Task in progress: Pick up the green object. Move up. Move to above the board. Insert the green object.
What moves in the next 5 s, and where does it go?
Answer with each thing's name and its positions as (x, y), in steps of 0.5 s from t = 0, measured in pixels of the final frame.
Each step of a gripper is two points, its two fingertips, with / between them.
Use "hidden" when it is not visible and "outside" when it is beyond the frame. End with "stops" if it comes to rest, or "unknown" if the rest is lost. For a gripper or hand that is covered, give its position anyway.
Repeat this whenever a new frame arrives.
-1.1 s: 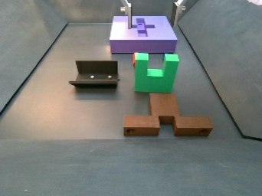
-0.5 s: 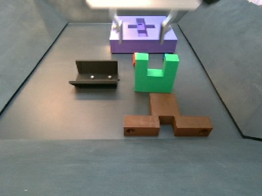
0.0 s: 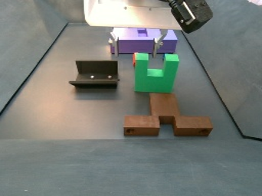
green U-shaped block: (156, 73) (155, 73) (150, 73) (151, 73) (153, 72) (156, 64) (161, 35) (165, 9) hidden hidden hidden
gripper: (117, 54)/(151, 56) (119, 65)/(151, 67) (127, 67)/(141, 68) (127, 68)/(142, 69) (130, 66)/(144, 67) (133, 64)/(147, 65) (132, 38)/(148, 39) outside outside outside outside

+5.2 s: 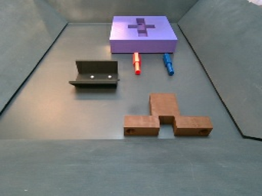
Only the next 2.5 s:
green U-shaped block: hidden (140, 0) (142, 4) (143, 10) (143, 15) (143, 19)
gripper: outside outside outside (125, 5)/(135, 5) (128, 10)/(138, 10) (128, 15)/(137, 15)

